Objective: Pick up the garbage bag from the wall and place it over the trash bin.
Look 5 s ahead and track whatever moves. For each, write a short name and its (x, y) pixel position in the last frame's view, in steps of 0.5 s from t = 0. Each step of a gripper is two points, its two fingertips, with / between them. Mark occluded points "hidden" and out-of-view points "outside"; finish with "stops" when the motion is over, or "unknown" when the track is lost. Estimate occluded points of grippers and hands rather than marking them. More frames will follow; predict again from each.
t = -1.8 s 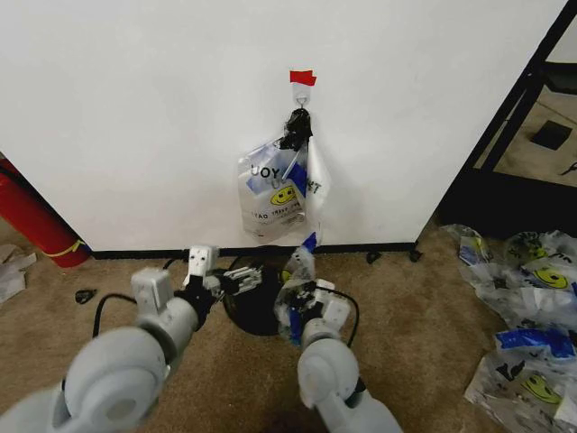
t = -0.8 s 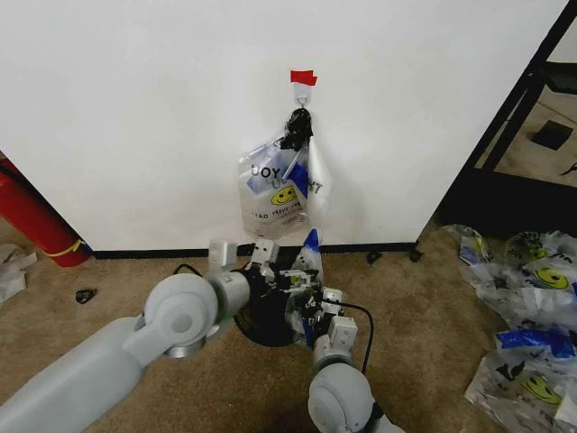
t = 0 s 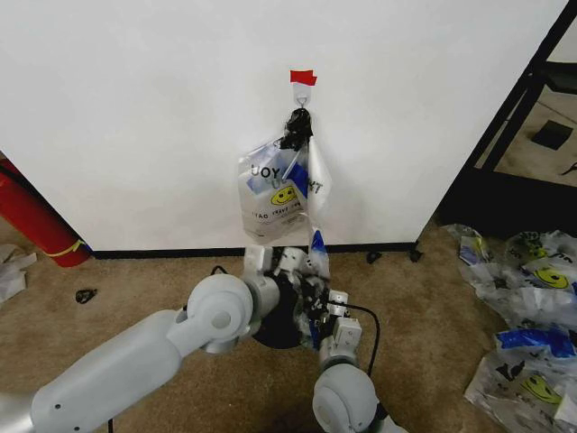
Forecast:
clear plastic bag with blue tape and smiley: (311, 291) (309, 291) (309, 291) (309, 291) (305, 287) (299, 284) (293, 282) (291, 283) (288, 282) (282, 272) (284, 265)
black mesh trash bin with red base: (284, 306) (282, 305) (281, 306) (281, 306) (281, 309) (281, 310) (281, 311) (282, 312) (283, 315) (283, 309) (296, 286)
robot's left gripper: (313, 277)/(323, 279) (307, 272)/(307, 272) (302, 267)/(302, 267) (302, 267)/(302, 267) (278, 258)/(279, 258) (262, 260)/(262, 260) (257, 259)/(257, 259) (246, 262)/(246, 262) (240, 261)/(240, 261) (226, 264)/(227, 264) (221, 273)/(221, 273)
robot's right gripper: (324, 287)/(324, 287) (323, 287)/(322, 287) (322, 288)/(322, 288) (322, 288)/(322, 288) (323, 292)/(323, 291) (324, 293)/(323, 293) (323, 293)/(323, 293) (325, 292)/(325, 292) (326, 296)/(326, 296) (326, 283)/(325, 283) (341, 264)/(341, 264)

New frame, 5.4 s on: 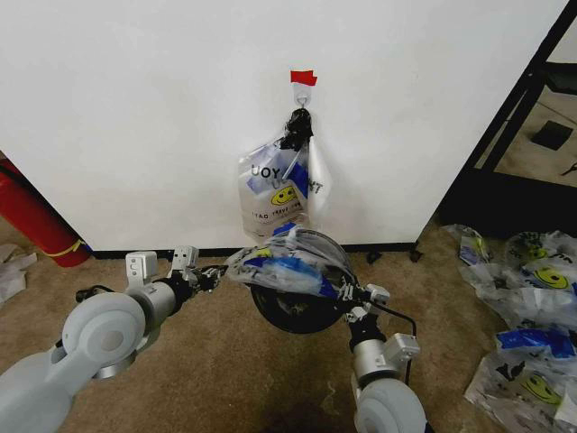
clear plastic bag with blue tape and smiley: (287, 264) (298, 265) (298, 266) (298, 267) (300, 268) (304, 269) (307, 270) (311, 270) (316, 270) (320, 274) (321, 275)
black mesh trash bin with red base: (300, 283) (311, 281) (308, 284) (306, 287) (306, 287) (308, 286) (312, 284) (319, 280) (324, 277) (323, 275) (319, 275)
robot's left gripper: (217, 265)/(226, 266) (211, 254)/(239, 255) (270, 248)/(303, 272) (277, 252)/(306, 273) (283, 262)/(296, 272) (297, 266)/(297, 266) (291, 271)/(291, 271) (294, 296)/(294, 296) (287, 305)/(287, 305) (295, 336)/(295, 336) (300, 337)/(300, 337)
robot's right gripper: (346, 268)/(345, 268) (354, 271)/(354, 271) (348, 268)/(348, 268) (347, 269)/(347, 269) (344, 269)/(344, 269) (349, 273)/(348, 273) (352, 271)/(351, 271) (364, 272)/(364, 272) stops

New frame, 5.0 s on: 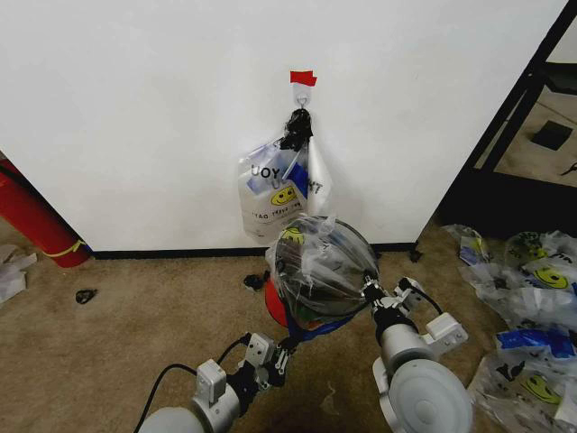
black mesh trash bin with red base: (319, 275) (317, 279) (316, 284) (319, 281) (322, 277) (322, 276) (323, 274) (323, 273) (327, 271) stops
robot's left gripper: (300, 337)/(300, 337) (317, 355)/(317, 355) (300, 343)/(300, 344) (267, 334)/(284, 344) (256, 291)/(289, 303) (291, 274)/(303, 276) (314, 272)/(314, 272) (315, 273)/(315, 273) (324, 281)/(324, 281) (311, 266)/(312, 266) (336, 262)/(336, 262)
robot's right gripper: (367, 272)/(367, 272) (364, 276)/(364, 276) (362, 280)/(361, 280) (356, 281)/(356, 281) (365, 272)/(365, 272) (359, 265)/(359, 265) (363, 262)/(363, 262) (367, 262)/(367, 262) (364, 265)/(364, 265) (373, 257)/(372, 257) (371, 259)/(371, 259)

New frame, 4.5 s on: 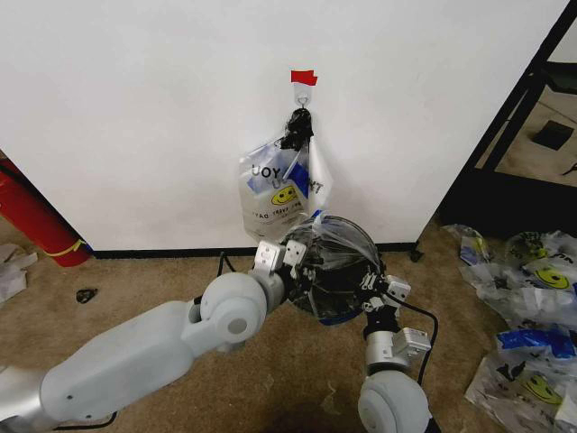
clear plastic bag with blue tape and smiley: (330, 269) (328, 270) (327, 271) (324, 271) (319, 274) (318, 274) (317, 275) (317, 276) (315, 278) (312, 281) (311, 282)
black mesh trash bin with red base: (330, 269) (328, 271) (326, 272) (324, 272) (319, 276) (318, 277) (318, 278) (317, 278) (315, 281) (312, 284) (312, 285)
robot's left gripper: (311, 266)/(312, 266) (336, 262)/(336, 262) (339, 267)/(340, 268) (334, 276)/(334, 276) (346, 281)/(346, 281) (336, 276)/(336, 276) (336, 293)/(336, 293) (333, 280)/(333, 280) (317, 266)/(317, 266) (325, 267)/(325, 268) (333, 273)/(333, 273)
robot's right gripper: (373, 257)/(372, 257) (371, 259)/(371, 259) (371, 260)/(371, 260) (368, 261)/(368, 261) (365, 263)/(365, 263) (366, 263)/(366, 263) (363, 265)/(363, 265) (364, 264)/(364, 264) (360, 268)/(360, 267) (359, 268)/(359, 268) (357, 271)/(357, 271)

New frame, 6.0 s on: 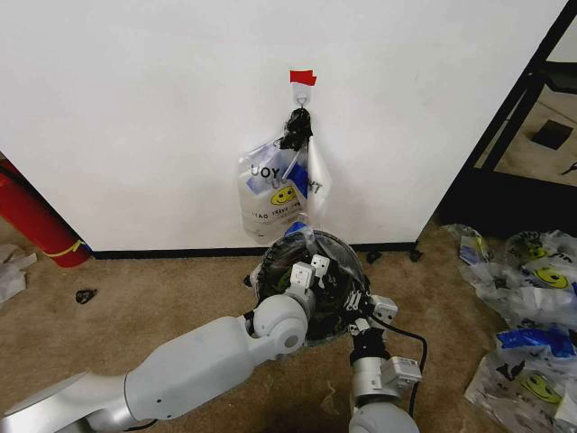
clear plastic bag with blue tape and smiley: (309, 285) (309, 286) (309, 288) (308, 288) (308, 287) (308, 288) (310, 288) (305, 297) (302, 299) (305, 306) (307, 310)
black mesh trash bin with red base: (311, 288) (310, 289) (310, 291) (309, 290) (309, 289) (309, 289) (310, 289) (305, 294) (302, 296) (305, 304) (307, 308)
robot's left gripper: (333, 270)/(333, 270) (329, 272)/(329, 272) (337, 299)/(338, 299) (338, 295)/(338, 295) (313, 291)/(314, 291) (334, 308)/(335, 308) (332, 290)/(332, 290) (298, 260)/(312, 266) (221, 247)/(260, 255) (171, 259)/(216, 259) (171, 269)/(216, 268)
robot's right gripper: (357, 272)/(357, 272) (358, 271)/(358, 271) (355, 274)/(355, 274) (354, 274)/(354, 274) (355, 272)/(354, 272) (353, 274)/(353, 274) (353, 275)/(353, 275) (346, 280)/(346, 280) (342, 282)/(342, 282) (346, 288)/(338, 284) (356, 296)/(332, 285)

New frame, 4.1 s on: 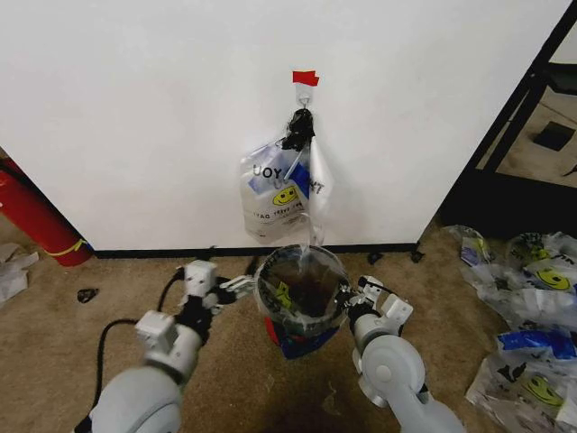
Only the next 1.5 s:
clear plastic bag with blue tape and smiley: (302, 299) (306, 308) stops
black mesh trash bin with red base: (301, 296) (306, 306) stops
robot's left gripper: (202, 251)/(244, 256) (172, 265)/(217, 266) stops
robot's right gripper: (341, 282)/(341, 282) (348, 291)/(337, 285) (359, 296)/(332, 284) (382, 284)/(349, 275)

